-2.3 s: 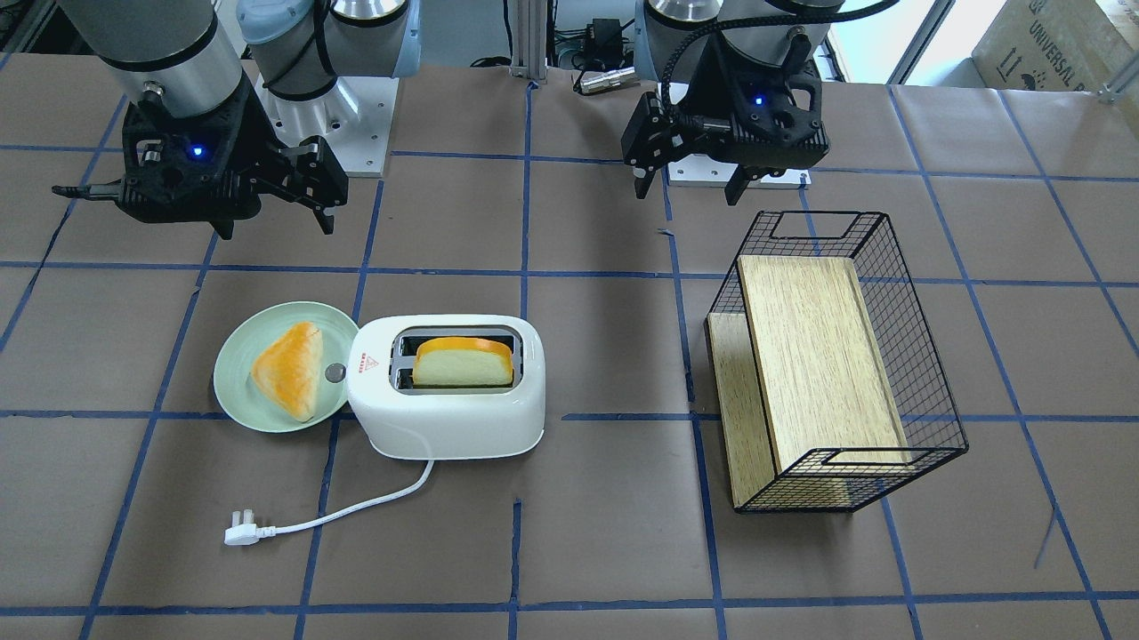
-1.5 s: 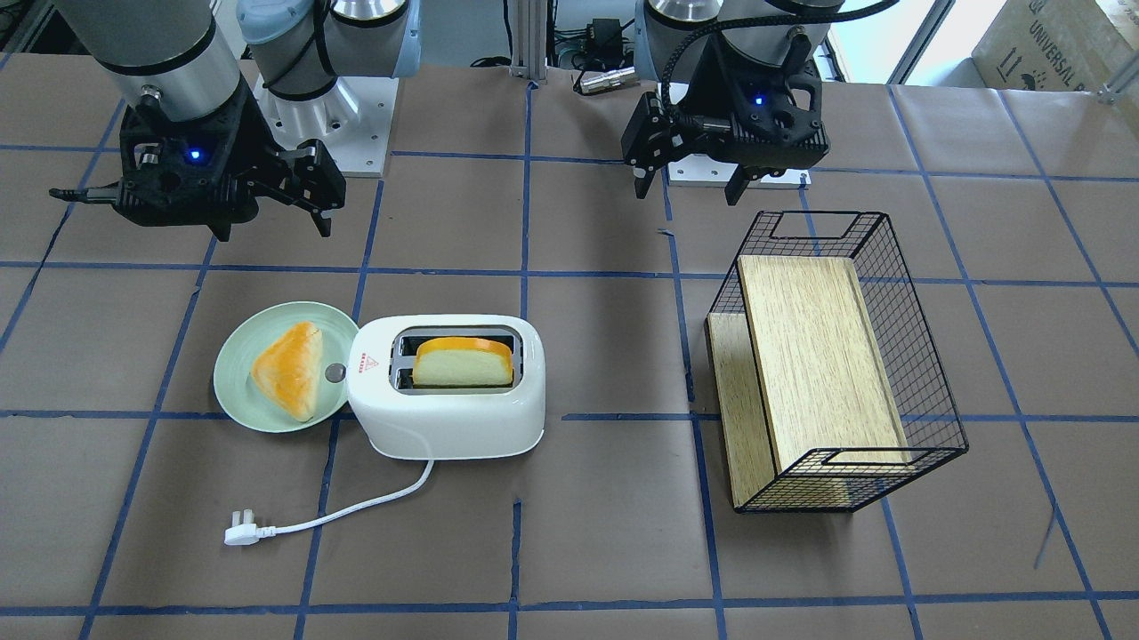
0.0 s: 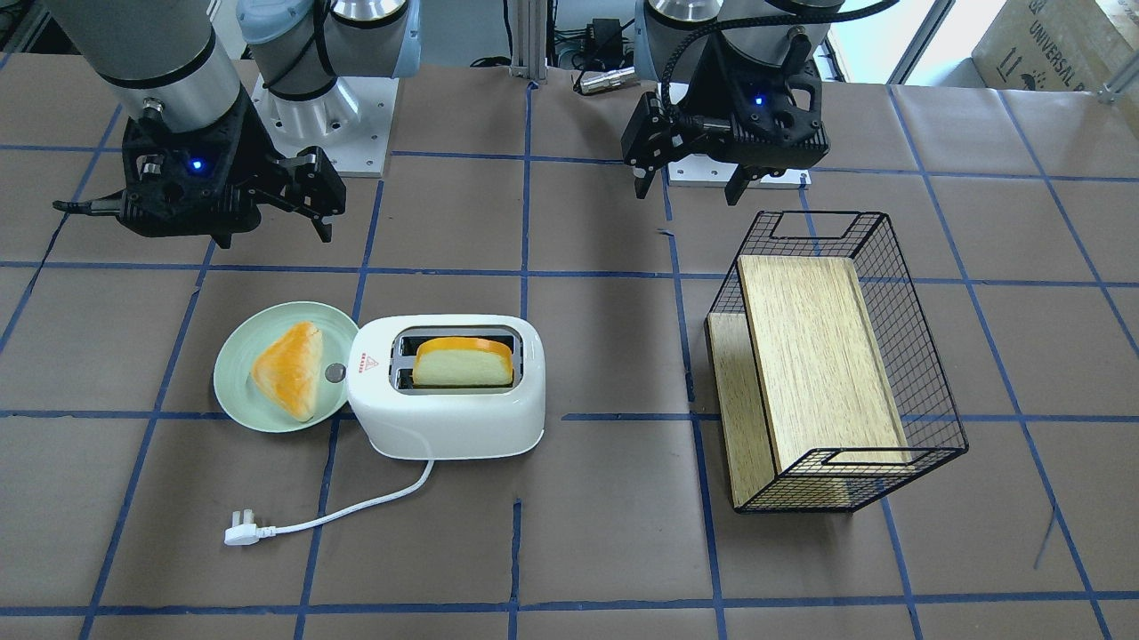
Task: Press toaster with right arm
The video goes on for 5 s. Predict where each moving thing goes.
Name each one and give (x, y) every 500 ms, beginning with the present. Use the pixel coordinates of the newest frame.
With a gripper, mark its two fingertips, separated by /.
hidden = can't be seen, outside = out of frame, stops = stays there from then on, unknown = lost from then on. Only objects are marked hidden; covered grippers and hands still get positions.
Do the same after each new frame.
left gripper: (224, 247)/(327, 242) (228, 290)/(330, 269) (235, 319)/(333, 287) (244, 340)/(335, 299) (253, 360)/(338, 312) (273, 371)/(332, 327) (291, 378)/(326, 342) (301, 374)/(321, 352) (310, 370)/(317, 361) (317, 373)/(322, 365) (323, 377)/(326, 370)

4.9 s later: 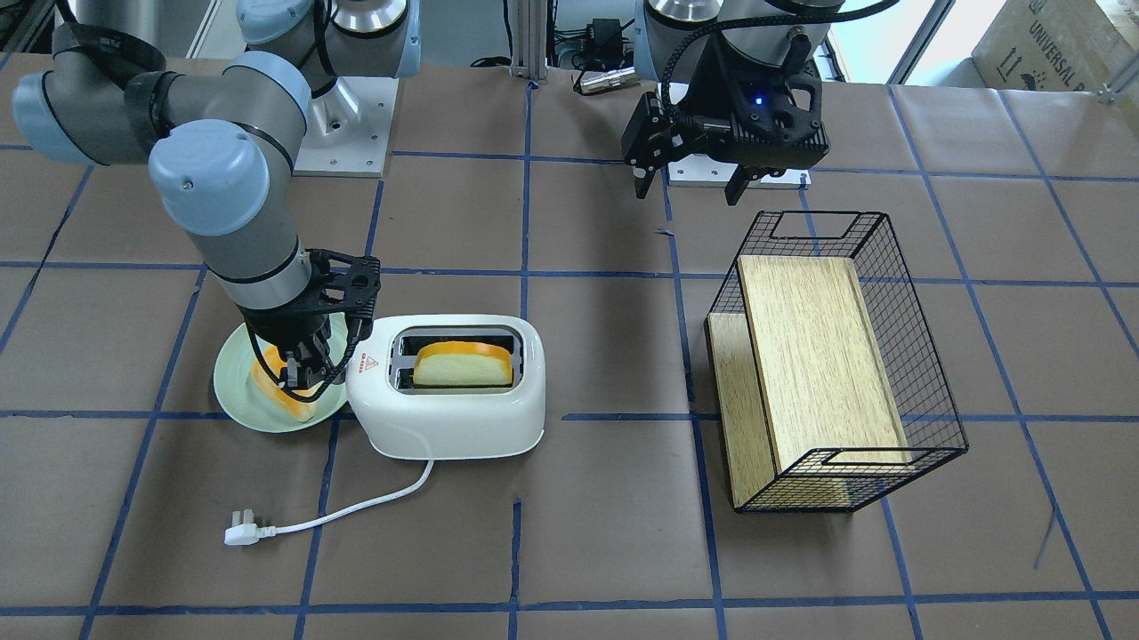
left gripper: (322, 375)/(326, 368) (326, 388)/(330, 381) (327, 394)/(331, 387) (327, 396)/(331, 389) (327, 398)/(331, 390) (313, 383)/(318, 376) (291, 358)/(297, 353) (269, 333)/(275, 329) (255, 303)/(263, 301) (246, 275)/(267, 274) (235, 256)/(280, 254)

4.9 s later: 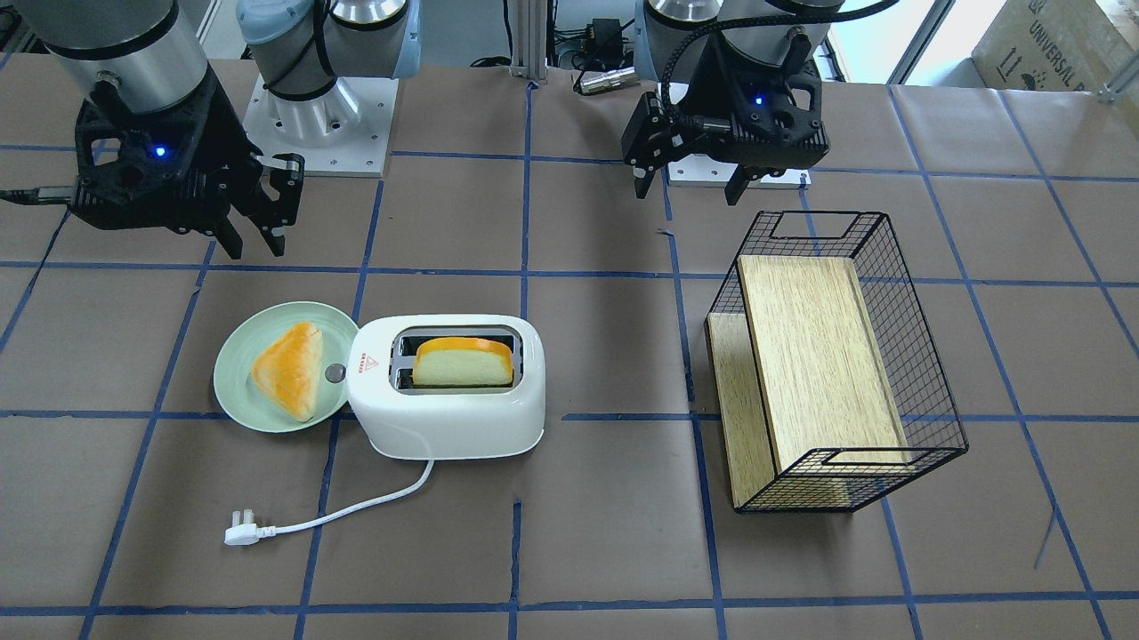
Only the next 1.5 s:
left gripper: (237, 256)/(279, 254) (226, 255)/(286, 254) (216, 253)/(292, 254) (208, 252)/(297, 254)

